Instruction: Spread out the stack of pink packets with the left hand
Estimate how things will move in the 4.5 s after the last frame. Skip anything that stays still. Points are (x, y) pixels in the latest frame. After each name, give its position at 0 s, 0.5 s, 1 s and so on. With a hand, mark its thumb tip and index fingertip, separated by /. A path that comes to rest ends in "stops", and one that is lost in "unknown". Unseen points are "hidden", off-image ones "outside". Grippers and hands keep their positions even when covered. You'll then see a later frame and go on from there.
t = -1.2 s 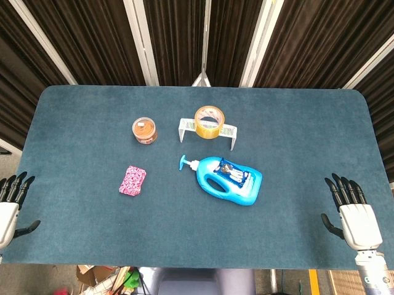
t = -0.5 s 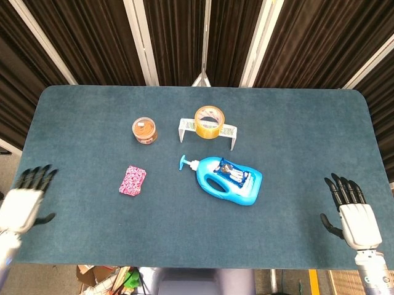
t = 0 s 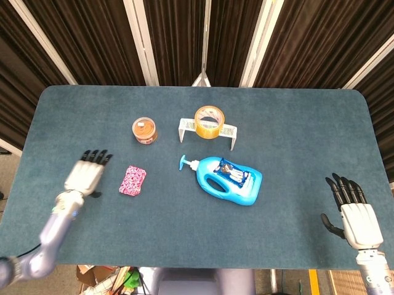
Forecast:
pink patterned packet: (132, 181) (132, 181) (134, 181) (136, 183) (147, 190) (155, 195) (155, 194) (158, 193) (142, 197) (118, 211)
pink patterned packet: (132, 181) (132, 181) (134, 182) (136, 183) (147, 191) (155, 195) stops
left robot hand: (100, 194)/(111, 155) (124, 198)/(139, 162) (128, 196)/(141, 164) (129, 197)/(143, 168) (139, 205)/(155, 176) (148, 209)/(164, 179) (146, 207)/(162, 179) (148, 206)/(164, 177) (130, 209)/(147, 181) (106, 224)/(124, 195)

